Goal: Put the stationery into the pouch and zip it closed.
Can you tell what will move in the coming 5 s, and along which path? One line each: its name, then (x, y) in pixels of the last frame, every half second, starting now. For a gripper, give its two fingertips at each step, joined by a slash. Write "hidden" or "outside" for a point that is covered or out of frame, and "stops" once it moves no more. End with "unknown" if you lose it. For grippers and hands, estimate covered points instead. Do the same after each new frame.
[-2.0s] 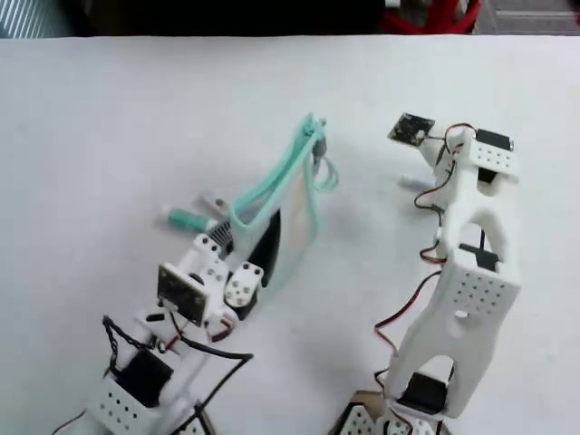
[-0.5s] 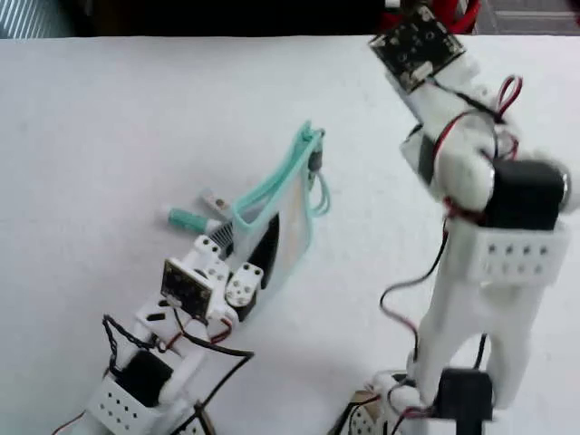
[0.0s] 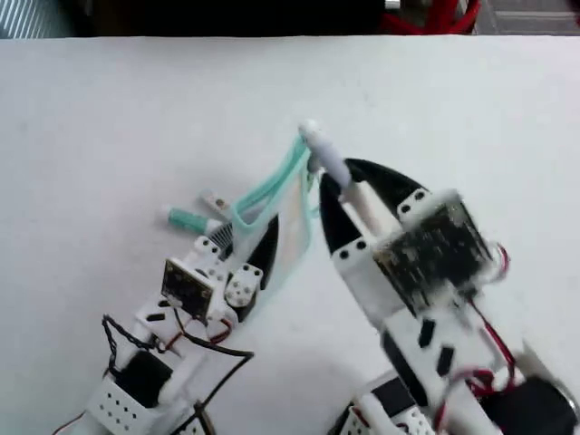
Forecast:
mesh pouch with teal zipper: (275, 217) (275, 222) (274, 222) (260, 222) (253, 222) (265, 229) (281, 239) (281, 239) (281, 239) (279, 237) (271, 231)
lavender and white marker: (349, 185) (252, 122) (243, 145) hidden hidden hidden hidden hidden hidden hidden hidden
left gripper: (253, 211)/(278, 213) (253, 216)/(284, 228) (252, 220)/(285, 233) (233, 217)/(274, 225) (222, 216)/(267, 220) (234, 224)/(276, 235) (252, 236)/(288, 259) (251, 236)/(287, 259) (251, 236)/(287, 259) (248, 235)/(287, 257) (230, 218)/(273, 238)
right gripper: (325, 173)/(346, 160) (231, 117)/(254, 102) (227, 142)/(247, 131) (256, 170)/(304, 140) (281, 179)/(343, 129) (306, 178)/(351, 114) (325, 193)/(338, 121) (316, 199)/(309, 124) (302, 226)/(281, 176) (297, 218)/(290, 197) (288, 209)/(288, 192)

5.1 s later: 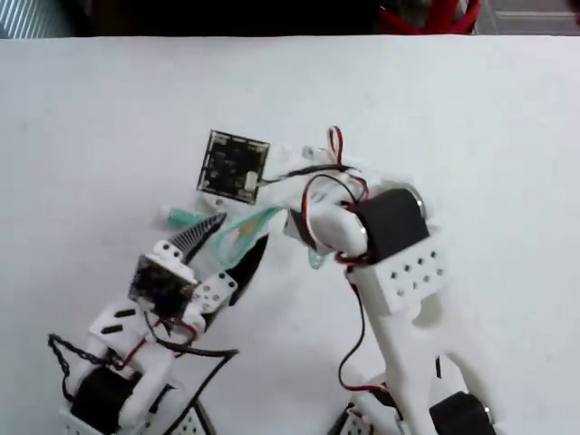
mesh pouch with teal zipper: (270, 230) (346, 177) (358, 173) (346, 171) (339, 176) (346, 186) (353, 196) (355, 198) (352, 198) (382, 199) (376, 198)
left gripper: (226, 214)/(269, 234) (201, 203)/(256, 225) (193, 197)/(248, 214) (188, 196)/(243, 209) (188, 196)/(242, 209) (189, 195)/(243, 209) (189, 194)/(243, 208) (188, 192)/(242, 207) (201, 183)/(246, 193) (256, 188)/(290, 208) (255, 192)/(282, 211)
right gripper: (286, 208)/(287, 191) (359, 181)/(368, 168) (366, 177)/(380, 165) (349, 170)/(368, 161) (340, 177)/(366, 169) (347, 195)/(380, 187) (354, 213)/(395, 205) (357, 221)/(399, 211) (352, 220)/(381, 225) (389, 211)/(411, 222) (380, 212)/(402, 223)

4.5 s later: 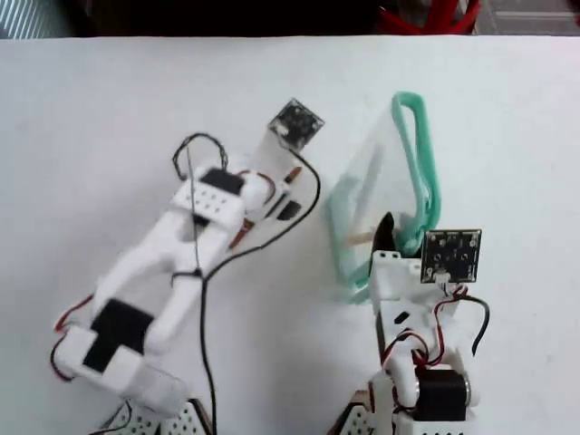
mesh pouch with teal zipper: (382, 199) (376, 198) (371, 198) (371, 198) (369, 198) (359, 198) stops
red and black pen: (264, 207) (264, 207) (264, 207) (266, 202) (263, 157) (269, 56) (310, 54) (372, 50) (368, 65) (364, 80) (361, 92)
left gripper: (256, 188)/(290, 208) (255, 192)/(282, 211) (255, 196)/(274, 214) (262, 194)/(271, 203) (261, 154)/(273, 162) (264, 88)/(285, 93) (304, 82)/(328, 89) (362, 64)/(382, 73) (361, 65)/(385, 75) (360, 65)/(389, 77) (343, 66)/(375, 78)
right gripper: (389, 211)/(411, 222) (380, 212)/(402, 223) (372, 213)/(396, 223) (372, 213)/(396, 223) (370, 213)/(394, 223) (359, 216)/(384, 221) stops

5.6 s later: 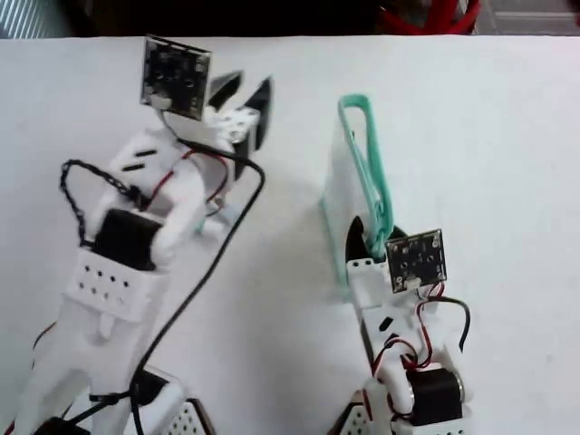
light blue rectangular eraser: (220, 206) (220, 206) (220, 206) (219, 206) (214, 200) (206, 185) hidden (346, 86) (309, 128) (282, 149) (324, 118)
left gripper: (243, 71)/(271, 76) (185, 143)/(213, 147) (189, 177)/(216, 180) (199, 197)/(221, 196) (202, 197)/(219, 194) (217, 161)/(235, 161) (294, 94)/(317, 101) (334, 82)/(363, 95) (297, 112)/(331, 131) (272, 130)/(305, 149) (316, 103)/(344, 116)

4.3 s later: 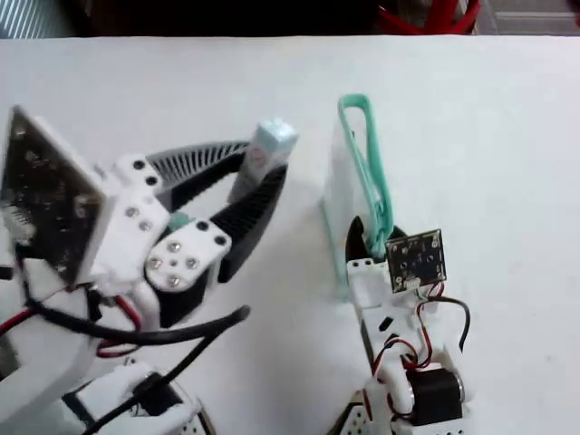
light blue rectangular eraser: (263, 163) (305, 133) (347, 102) (367, 88) (356, 93) (356, 90) (370, 89) (383, 95) (380, 96) (374, 95) (375, 95)
left gripper: (252, 143)/(287, 164) (295, 116)/(326, 132) (339, 88)/(364, 99) (362, 75)/(384, 84) (348, 83)/(371, 92) (337, 95)/(367, 108) (332, 97)/(365, 110) (328, 94)/(361, 108) (321, 90)/(352, 103) (312, 87)/(341, 97) (307, 84)/(335, 93)
right gripper: (357, 216)/(383, 221) (357, 216)/(383, 221) (356, 216)/(383, 221) (356, 216)/(382, 221) (355, 216)/(381, 220) (354, 216)/(381, 220) (354, 226)/(380, 226) (353, 227)/(383, 227) (354, 225)/(388, 221) (355, 223)/(395, 214) (356, 221)/(399, 208)

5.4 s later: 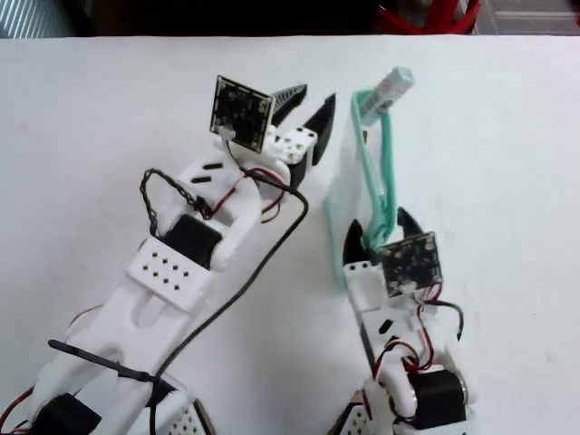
mesh pouch with teal zipper: (362, 192) (350, 196) (353, 196) (356, 196) (359, 197) (359, 197) (359, 197) (359, 197) (359, 196) (362, 196) (365, 195)
red and black pen: (361, 172) (346, 175) (349, 175) (353, 176) (355, 176) (355, 176) (355, 176) (355, 176) (356, 176) (358, 176) hidden
light blue rectangular eraser: (386, 96) (354, 100) hidden hidden hidden hidden hidden hidden hidden hidden hidden
green and white glue stick: hidden hidden hidden hidden (188, 225) (188, 224) (188, 224) (192, 219) (227, 174) (293, 123) (313, 85)
left gripper: (307, 84)/(335, 93) (300, 51)/(331, 59) (251, 96)/(284, 100) (202, 141)/(236, 141) (164, 182)/(198, 178) (167, 203)/(195, 196) (170, 221)/(192, 212) (179, 216)/(196, 206) (215, 171)/(233, 163) (280, 115)/(306, 118) (302, 82)/(335, 95)
right gripper: (355, 218)/(400, 207) (347, 217)/(377, 218) (351, 215)/(380, 218) (354, 214)/(382, 218) (357, 213)/(384, 217) (357, 213)/(384, 217) (357, 213)/(384, 217) (357, 213)/(384, 217) (358, 213)/(385, 217) (362, 212)/(389, 218) (366, 212)/(392, 218)

